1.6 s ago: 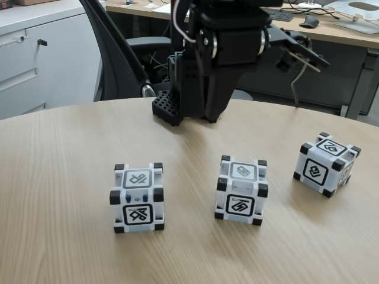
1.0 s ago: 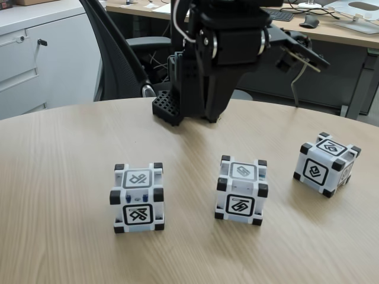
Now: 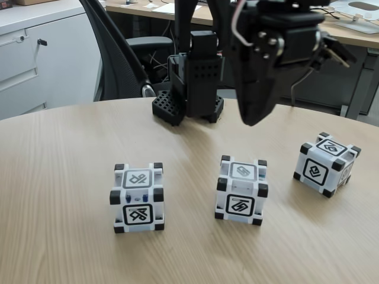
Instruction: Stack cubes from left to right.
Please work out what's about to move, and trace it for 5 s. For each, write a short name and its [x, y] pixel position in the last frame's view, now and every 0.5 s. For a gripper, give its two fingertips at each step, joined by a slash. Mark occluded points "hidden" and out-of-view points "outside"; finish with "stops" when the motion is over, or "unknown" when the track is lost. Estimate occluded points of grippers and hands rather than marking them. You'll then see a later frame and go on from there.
gripper: [250, 125]/[250, 126] [282, 139]/[282, 139] [357, 134]/[357, 135] [333, 123]/[334, 123] [331, 126]/[355, 137] [331, 126]/[373, 146] [331, 126]/[374, 147] [300, 131]/[333, 155] [301, 131]/[335, 155] [302, 146]/[337, 171] [308, 157]/[345, 182]

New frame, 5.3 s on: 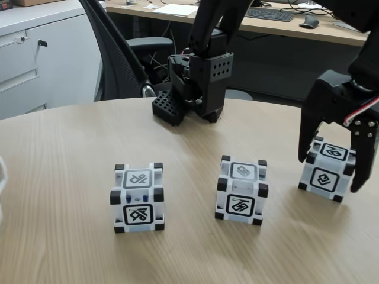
white cube with black corners and diamond symbol: [328, 169] [327, 166] [343, 140] [320, 131] [270, 135] [224, 134] [181, 131] [154, 134] [142, 145] [134, 157] [131, 160]
gripper: [303, 162]/[337, 187] [303, 163]/[328, 182] [328, 138]/[361, 152] [295, 128]/[323, 145] [244, 138]/[260, 159] [210, 128]/[219, 151] [171, 126]/[170, 150] [145, 126]/[138, 150] [141, 139]/[134, 164] [140, 140]/[134, 166] [139, 139]/[134, 177]

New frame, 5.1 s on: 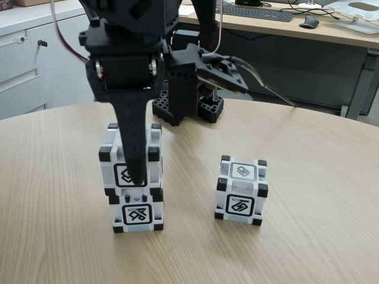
gripper: [141, 140]/[136, 177] [161, 143]/[161, 181] [196, 151]/[210, 193] [223, 151]/[237, 192] [234, 151]/[238, 190] [248, 149]/[256, 187] [252, 149]/[254, 180] [247, 157]/[246, 201] [242, 160]/[241, 205] [240, 162]/[238, 207] [222, 165]/[218, 199]

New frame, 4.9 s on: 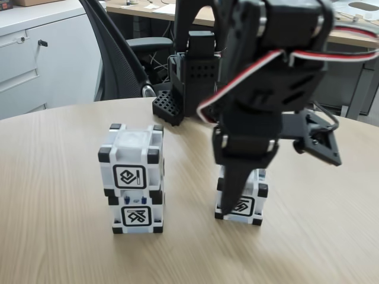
white cube with black corners and blue marks: [136, 200] [136, 200] [136, 200] [136, 200] [136, 200] [136, 200] [134, 201] [132, 202] [129, 203] [125, 204] [118, 202]
white cube with black corners and S symbol: [242, 190] [243, 192] [245, 195] [248, 191] [254, 180] [261, 169] [236, 151] [203, 131] [170, 112] [154, 107] [123, 103]
white cube with black corners and diamond symbol: [131, 160] [131, 160] [131, 160] [131, 160] [131, 160] [131, 160] [129, 161] [126, 162] [123, 163] [119, 164] [112, 164]
gripper: [227, 164]/[222, 202] [221, 165]/[217, 204] [224, 175]/[225, 217] [237, 178]/[244, 219] [239, 178]/[244, 207] [247, 167]/[255, 194] [262, 126]/[274, 143] [242, 115]/[243, 134] [177, 115]/[164, 133] [165, 114]/[149, 132] [142, 111]/[119, 127]

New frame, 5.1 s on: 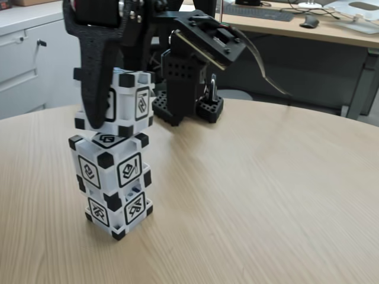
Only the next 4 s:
white cube with black corners and S symbol: [115, 102] [104, 98] [105, 99] [102, 109] stops
gripper: [136, 110]/[111, 125] [124, 107]/[99, 122] [125, 107]/[99, 124] [125, 104]/[84, 138] [168, 110]/[151, 150] [225, 114]/[226, 119] [224, 113]/[224, 113] stops

